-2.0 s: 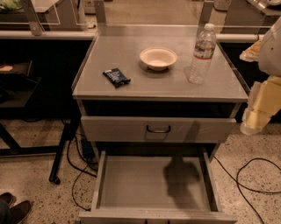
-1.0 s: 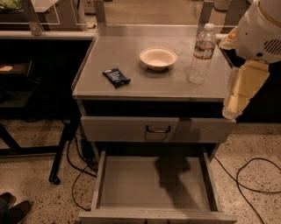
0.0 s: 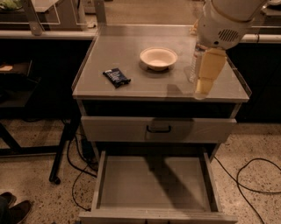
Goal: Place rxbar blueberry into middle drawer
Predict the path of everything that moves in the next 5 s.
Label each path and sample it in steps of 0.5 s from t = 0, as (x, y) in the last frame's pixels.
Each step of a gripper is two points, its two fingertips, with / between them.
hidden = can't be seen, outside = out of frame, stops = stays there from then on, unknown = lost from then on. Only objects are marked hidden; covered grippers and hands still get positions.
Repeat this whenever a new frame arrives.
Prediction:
robot gripper with yellow fingers: (199, 97)/(191, 31) (187, 92)/(176, 32) (181, 88)/(168, 28) (169, 81)/(152, 23) (150, 74)/(128, 21) (146, 72)/(123, 20) (139, 69)/(112, 20) (132, 67)/(103, 23) (131, 67)/(103, 23) (123, 70)/(95, 28) (119, 74)/(92, 35)

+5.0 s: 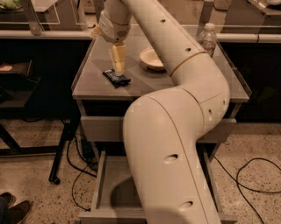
robot gripper with yellow fingers: (119, 74)/(92, 35) (125, 80)/(97, 41) (127, 82)/(99, 43) (127, 84)/(100, 47) (127, 87)/(100, 51) (128, 88)/(101, 53) (130, 90)/(102, 55) (129, 89)/(107, 63) (128, 89)/(111, 72) (128, 88)/(112, 73) (127, 88)/(114, 74)

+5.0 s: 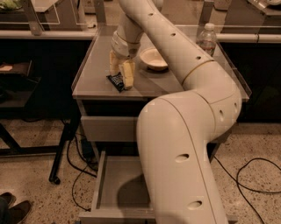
dark blue rxbar blueberry snack bar: (119, 82) (120, 76) (121, 70) (122, 67) (122, 68) (125, 73) (127, 87) (131, 88) (134, 95) (136, 104) (137, 119)
robot gripper with yellow fingers: (127, 88)/(114, 74) (128, 83)/(116, 69) (128, 78)/(118, 64) (128, 75)/(120, 61) (128, 76)/(120, 62) (130, 83)/(124, 67) (133, 96)/(127, 79) (132, 89)/(129, 81) (134, 92)/(131, 88) (136, 101)/(134, 97) (137, 115)/(135, 111)

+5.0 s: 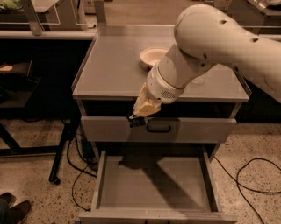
dark blue rxbar blueberry snack bar: (137, 119) (137, 134) (141, 146) (147, 155) (153, 164) (155, 170) (158, 176) (158, 177) (159, 176) (160, 174) (158, 176)
robot gripper with yellow fingers: (137, 115)/(135, 111) (137, 130)/(135, 127) (141, 142)/(139, 139) (147, 152)/(145, 148) (153, 161)/(151, 158) (156, 168)/(154, 164) (160, 174)/(158, 170) (159, 175)/(157, 172) (161, 174)/(159, 170) (163, 173)/(161, 169) (161, 175)/(159, 171)

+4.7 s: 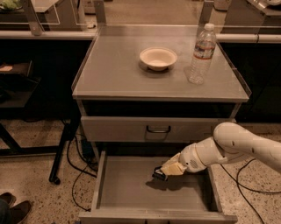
dark blue rxbar blueberry snack bar: (160, 174) (157, 177) (152, 183) (149, 187) (149, 189) (149, 189) (148, 190) (147, 191) stops
robot gripper with yellow fingers: (163, 172)/(161, 168) (160, 176)/(158, 172) (156, 181)/(154, 177) (153, 185)/(151, 182) (153, 186)/(151, 183) (153, 186)/(151, 183) (153, 187)/(150, 184) (152, 188)/(150, 185) (152, 189)/(150, 186) stops

